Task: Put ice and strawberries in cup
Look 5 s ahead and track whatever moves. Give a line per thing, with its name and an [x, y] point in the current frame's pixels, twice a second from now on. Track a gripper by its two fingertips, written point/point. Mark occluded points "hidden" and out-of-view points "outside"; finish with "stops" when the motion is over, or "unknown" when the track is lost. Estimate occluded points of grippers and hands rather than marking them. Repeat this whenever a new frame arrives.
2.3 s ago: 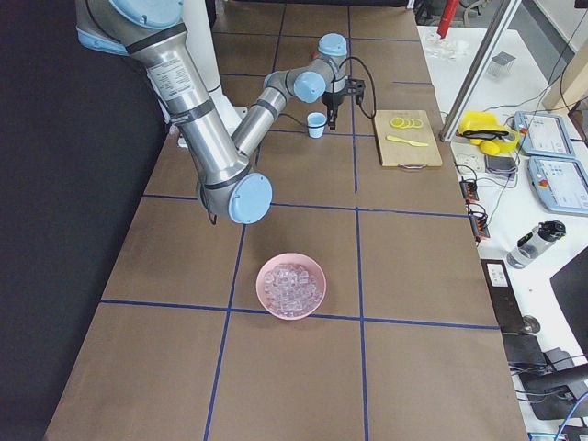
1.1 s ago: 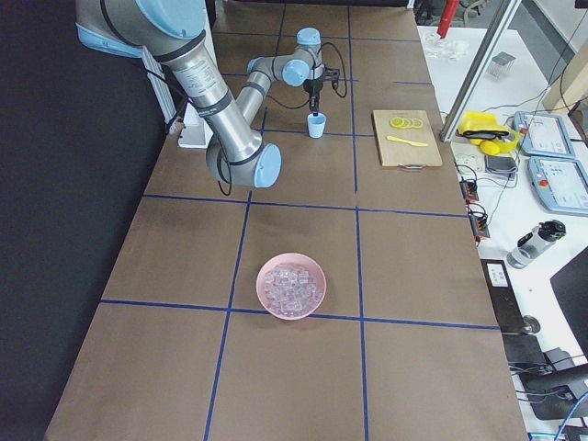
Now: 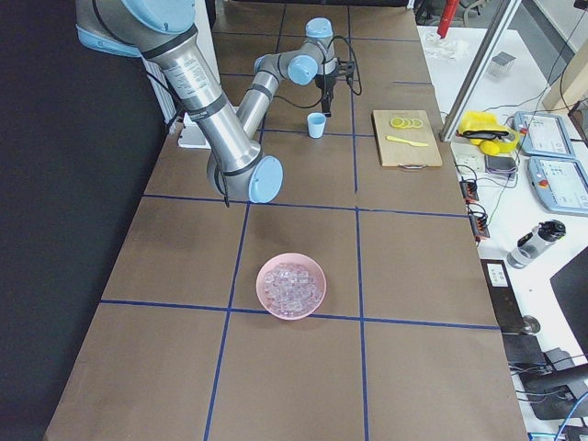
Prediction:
red strawberry: hidden [315, 56] [315, 56] [315, 56] [315, 56] [315, 56] [315, 56] [315, 55] [316, 54] [317, 62] [319, 71]
robot's left gripper: outside [322, 9]/[322, 16] [322, 33]/[323, 40] [318, 44]/[319, 53] [314, 48]/[315, 57] [313, 50]/[314, 58] [314, 51]/[314, 58] [314, 53]/[314, 57] [315, 52]/[315, 55] [319, 48]/[320, 51] [318, 65]/[319, 68]
robot's right gripper: [329, 98]/[327, 114] [341, 120]/[342, 140] [345, 156]/[349, 177] [343, 175]/[348, 196] [343, 177]/[348, 199] [344, 176]/[349, 198] [344, 176]/[349, 198] [343, 175]/[348, 197] [342, 174]/[347, 196] [340, 185]/[345, 208] [331, 213]/[335, 239]

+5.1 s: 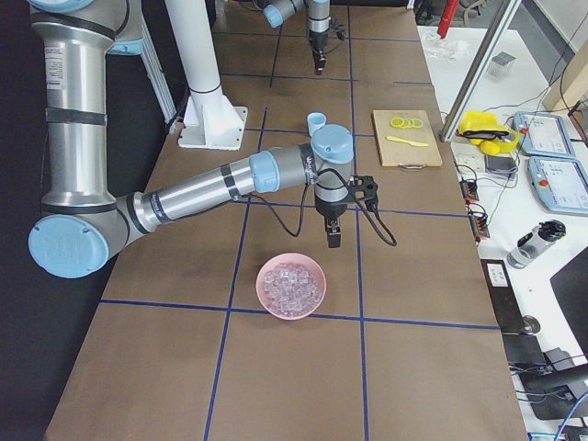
red strawberry: [319, 73] [319, 92] [319, 106] hidden hidden hidden hidden hidden hidden hidden hidden
robot's left gripper: [317, 71]/[318, 75] [318, 91]/[319, 95] [318, 107]/[319, 112] [317, 110]/[318, 115] [315, 102]/[318, 114] [324, 76]/[324, 89] [336, 44]/[334, 56] [346, 19]/[342, 31] outside/[342, 7] outside outside
robot's right gripper: [329, 218]/[333, 246] [324, 232]/[327, 261] [322, 234]/[324, 264] [322, 234]/[324, 264] [323, 233]/[326, 263] [327, 240]/[330, 270] [322, 263]/[321, 295] [320, 279]/[320, 312] [323, 277]/[323, 310] [325, 272]/[326, 305] [325, 272]/[326, 305]

